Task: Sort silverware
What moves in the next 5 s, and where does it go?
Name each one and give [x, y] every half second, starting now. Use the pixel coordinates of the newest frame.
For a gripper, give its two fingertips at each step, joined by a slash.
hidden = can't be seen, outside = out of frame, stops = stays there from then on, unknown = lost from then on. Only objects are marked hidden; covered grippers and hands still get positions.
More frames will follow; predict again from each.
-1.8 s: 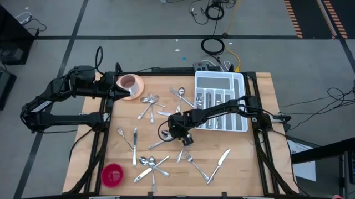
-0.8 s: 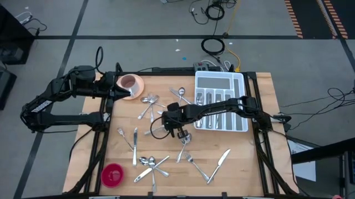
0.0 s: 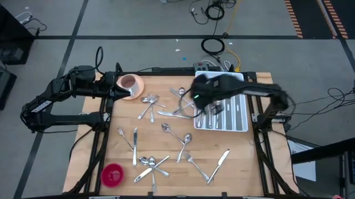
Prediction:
silver table knife: [190, 103] [219, 91] [223, 95] [217, 98] [213, 103] [211, 108] [209, 110] stops
robot's left gripper: [130, 93]/[130, 95] [130, 88]/[130, 89] [133, 87]/[133, 89] [137, 88]/[137, 90] [137, 88]/[138, 90] [137, 88]/[138, 89] [137, 86]/[137, 88] [137, 84]/[138, 85] [151, 82]/[152, 83] [149, 96]/[150, 98] [148, 101]/[154, 105]
robot's right gripper: [205, 95]/[205, 94] [224, 77]/[224, 77] [228, 85]/[228, 85] [219, 87]/[219, 87] [215, 93]/[215, 93] [211, 100]/[211, 100] [208, 99]/[208, 99] [211, 93]/[208, 91] [213, 71]/[215, 66] [228, 75]/[230, 69] [228, 78]/[230, 72]

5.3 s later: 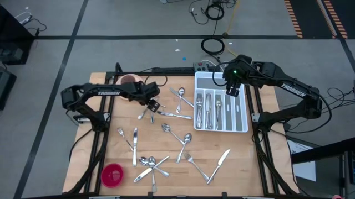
silver fork: [149, 107] [149, 107] [150, 107] [150, 106] [169, 92] [186, 83] [188, 90] [188, 95] [188, 97] stops
robot's left gripper: [147, 100]/[153, 104] [150, 102]/[155, 106] [153, 104]/[153, 104] [152, 105]/[152, 106] [175, 88]/[176, 88] [188, 83]/[188, 83] [190, 88]/[190, 88] [189, 96]/[189, 96] stops
robot's right gripper: [228, 78]/[230, 72] [228, 78]/[230, 72] [229, 79]/[231, 74] [229, 79]/[231, 73] [227, 82]/[229, 77] [226, 84]/[228, 79] [198, 83]/[199, 78] [196, 80]/[195, 73] [196, 85]/[193, 77] [194, 84]/[191, 75] [194, 87]/[190, 78]

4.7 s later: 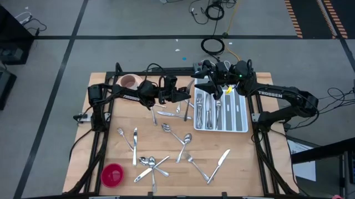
silver fork: [189, 98] [188, 99] [188, 99] [186, 97] [189, 94] [200, 100] [201, 106] [201, 108] [201, 110] stops
robot's left gripper: [190, 97]/[189, 98] [190, 98]/[189, 98] [189, 99]/[189, 99] [190, 100]/[187, 101] [187, 103]/[182, 103] [185, 92]/[179, 92] [167, 79]/[165, 80] [159, 80]/[159, 81] [159, 81]/[159, 82] [159, 81]/[160, 82] [159, 84]/[160, 85]
robot's right gripper: [195, 84]/[191, 75] [191, 89]/[188, 82] [187, 84]/[187, 84] [186, 82]/[186, 82] [189, 81]/[189, 81] [197, 89]/[197, 89] [201, 93]/[201, 93] [199, 94]/[199, 94] [199, 99]/[199, 99] [198, 99]/[200, 98] [199, 96]/[201, 94]

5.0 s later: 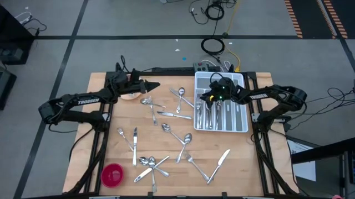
silver fork: [197, 166] [197, 166] [197, 166] [197, 166] [197, 166] [197, 166] [197, 166] [194, 167] [192, 142] [194, 118] [202, 105]
robot's left gripper: [159, 84]/[160, 85] [151, 98]/[155, 99] [146, 130]/[149, 134] [140, 136]/[142, 141] [138, 133]/[140, 138] stops
robot's right gripper: [199, 96]/[201, 94] [202, 86]/[205, 82] [206, 99]/[208, 94] [198, 129]/[199, 124] [193, 157]/[195, 151] [193, 164]/[195, 159] [193, 166]/[195, 161] [193, 167]/[193, 167] [190, 138]/[190, 138] [189, 111]/[189, 111] [193, 95]/[193, 95]

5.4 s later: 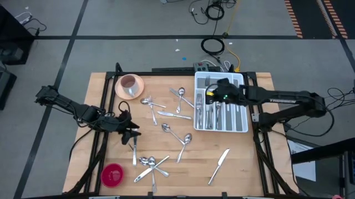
silver fork: [209, 95] [199, 106] [199, 109] stops
robot's left gripper: [140, 128]/[141, 134] [140, 126]/[142, 132] [140, 125]/[142, 132] [140, 125]/[142, 131] [140, 125]/[142, 131] [140, 121]/[143, 127] [148, 134]/[146, 142] [144, 156]/[139, 162] [143, 150]/[141, 158] [138, 154]/[142, 160] [138, 155]/[143, 159]
robot's right gripper: [208, 93]/[208, 93] [199, 101]/[199, 101] [199, 105]/[199, 105] [198, 108]/[199, 108] [196, 107]/[201, 106] [199, 101]/[203, 98] [214, 112]/[218, 107] [216, 114]/[220, 109] stops

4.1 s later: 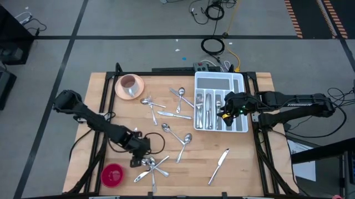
silver spoon: [153, 166] [153, 166] [153, 166] [153, 166] [154, 165] [155, 164] [150, 154] [146, 145] stops
silver spoon: [153, 173] [153, 173] [153, 173] [153, 173] [153, 173] [154, 173] [149, 165] [145, 159] stops
silver table knife: [135, 146] [135, 146] [135, 146] [135, 146] [135, 146] [135, 146] [134, 145] [131, 142] [128, 139] stops
robot's left gripper: [144, 151]/[144, 159] [138, 154]/[142, 160] [139, 156]/[144, 160] [140, 158]/[145, 163] [140, 159]/[144, 163] [143, 159]/[143, 159] [138, 156]/[138, 156] [131, 147]/[131, 147] [133, 145]/[133, 145] [127, 149]/[130, 151] [131, 151]/[138, 150]

